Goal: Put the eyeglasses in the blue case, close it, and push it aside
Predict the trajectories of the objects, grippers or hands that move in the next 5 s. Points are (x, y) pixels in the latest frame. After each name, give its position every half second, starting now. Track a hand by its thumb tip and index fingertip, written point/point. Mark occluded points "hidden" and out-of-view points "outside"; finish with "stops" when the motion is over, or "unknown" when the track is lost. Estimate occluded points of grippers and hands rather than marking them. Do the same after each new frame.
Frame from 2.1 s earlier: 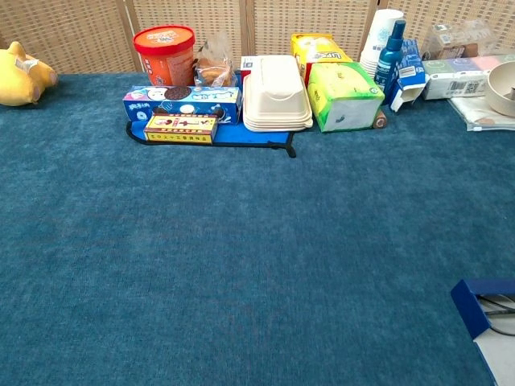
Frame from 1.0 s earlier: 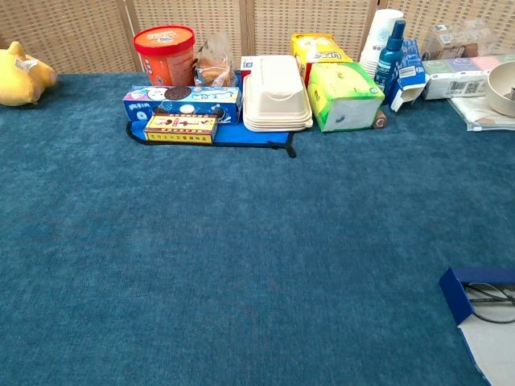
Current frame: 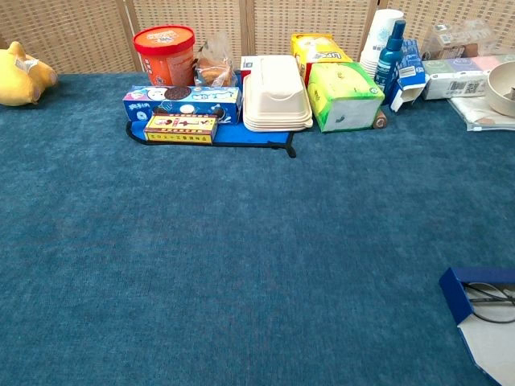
blue eyeglass case: (486, 318) (486, 318) (486, 317) (483, 306) (482, 284) (480, 267) (480, 268) (480, 267) (480, 265) stops
black-framed eyeglasses: (493, 302) (493, 302) (493, 301) (490, 294) (487, 286) (483, 266) (483, 266) hidden hidden hidden hidden
five-fingered robot hand: outside outside outside outside outside outside outside (513, 284)/(497, 212) (513, 275)/(489, 209) (513, 271)/(483, 210) (513, 259)/(484, 195)

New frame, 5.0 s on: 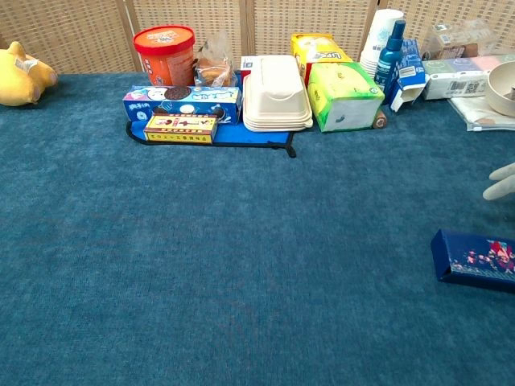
blue eyeglass case: (480, 261) (480, 261) (480, 261) (480, 261) (480, 260) (479, 256) (478, 246) (473, 209) (453, 190) (430, 188) (421, 195)
five-fingered robot hand: (513, 259)/(484, 195) (513, 265)/(471, 193) (513, 274)/(466, 198) (513, 281)/(466, 205) (513, 284)/(467, 207) (513, 282)/(469, 214) (512, 271)/(472, 218) (502, 231)/(462, 182) (461, 207)/(423, 165) (435, 201)/(398, 158) (439, 201)/(391, 137)

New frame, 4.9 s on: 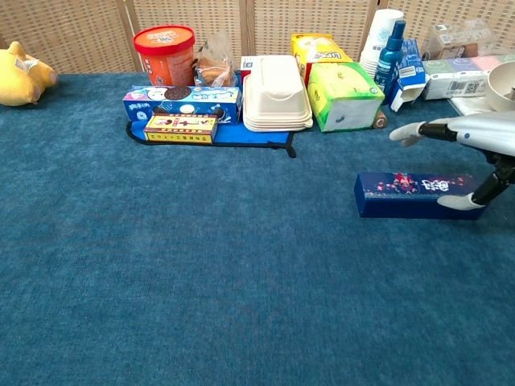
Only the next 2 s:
robot's right hand: (426, 168) (505, 123) outside outside outside

